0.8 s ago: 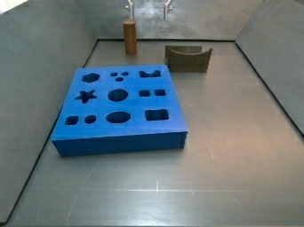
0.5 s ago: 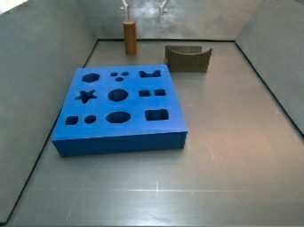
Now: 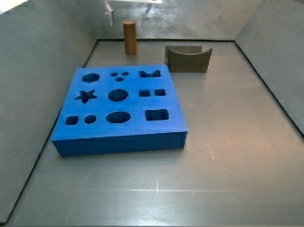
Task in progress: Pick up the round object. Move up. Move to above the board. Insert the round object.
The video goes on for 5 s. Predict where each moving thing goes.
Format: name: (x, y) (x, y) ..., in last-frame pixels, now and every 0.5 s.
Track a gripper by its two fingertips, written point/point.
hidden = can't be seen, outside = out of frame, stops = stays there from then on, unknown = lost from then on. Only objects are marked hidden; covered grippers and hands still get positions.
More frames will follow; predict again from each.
gripper: (141, 28)/(114, 26) (141, 27)/(115, 26) (133, 32)/(122, 32) stops

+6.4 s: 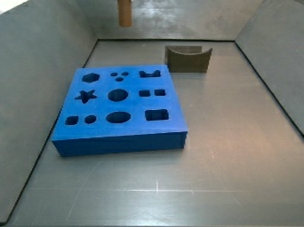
brown cylinder peg: (124, 8) (129, 14) (134, 21) (142, 31) (150, 42) (141, 48) (131, 55) (125, 61) (120, 68) (117, 74) (116, 80)
gripper: (132, 1)/(119, 0) (138, 8)/(124, 7) (144, 14)/(127, 13) (155, 24)/(134, 23) (167, 33)/(143, 32) (156, 32)/(133, 30) (142, 44)/(120, 42) (135, 59)/(115, 57) (128, 66)/(109, 64) (126, 71)/(107, 68) (127, 74)/(108, 71)

